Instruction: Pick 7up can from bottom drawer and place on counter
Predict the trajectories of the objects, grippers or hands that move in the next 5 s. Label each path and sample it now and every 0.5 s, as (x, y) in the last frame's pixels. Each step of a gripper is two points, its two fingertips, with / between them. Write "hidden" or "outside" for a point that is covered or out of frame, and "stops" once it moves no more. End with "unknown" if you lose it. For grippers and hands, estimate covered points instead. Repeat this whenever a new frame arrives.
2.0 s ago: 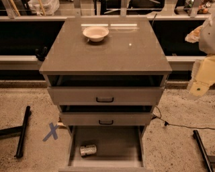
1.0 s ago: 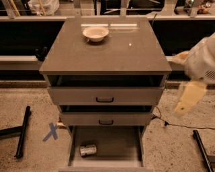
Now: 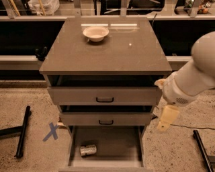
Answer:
robot gripper: (161, 130)/(155, 83) (156, 138)/(153, 98) (154, 142)/(151, 106) (153, 145)/(149, 109) (147, 154)/(143, 118) (138, 161)/(135, 126) (133, 166)/(132, 132) (129, 164)/(129, 132) (123, 161)/(125, 132) (119, 160)/(121, 132) (114, 160)/(117, 131)

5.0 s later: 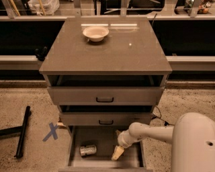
silver 7up can: (88, 150) (88, 150) (88, 150) (88, 150) (88, 150) (88, 150) (88, 150) (88, 150) (87, 152) (90, 153) (95, 153)
robot gripper: (114, 160)/(117, 131) (108, 159)/(110, 131) (100, 159)/(102, 132) (99, 160)/(101, 133) (96, 160)/(97, 133) (94, 162)/(93, 136) (91, 163)/(91, 137) (89, 160)/(88, 141) (87, 157)/(87, 145) (90, 159)/(89, 146) (95, 159)/(94, 146)

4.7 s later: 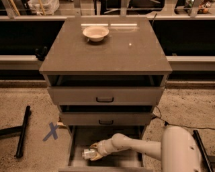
silver 7up can: (91, 154) (97, 152) (102, 151) (106, 150) (107, 144) (108, 135) (111, 128) (116, 120) (124, 105) (126, 99) (132, 84)
robot gripper: (91, 160)/(90, 146) (97, 159)/(96, 145) (103, 158)/(102, 144) (107, 157)/(106, 143) (107, 152)/(106, 137) (109, 143)/(108, 128) (112, 137)/(111, 121) (116, 129)/(116, 113) (124, 115)/(125, 97) (126, 109)/(127, 91) (132, 95)/(134, 76)

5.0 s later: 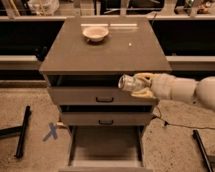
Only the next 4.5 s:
silver 7up can: (132, 84) (135, 74) (136, 63) (136, 53) (135, 49) (132, 47) (129, 45) (126, 45) (122, 46) (119, 46)
robot gripper: (132, 95)/(134, 76) (134, 84)/(138, 65) (135, 74)/(139, 55) (135, 64)/(139, 45) (133, 57)/(137, 40) (129, 54)/(133, 38) (125, 51)/(130, 36) (122, 50)/(127, 34) (123, 53)/(133, 29) (125, 56)/(140, 24)

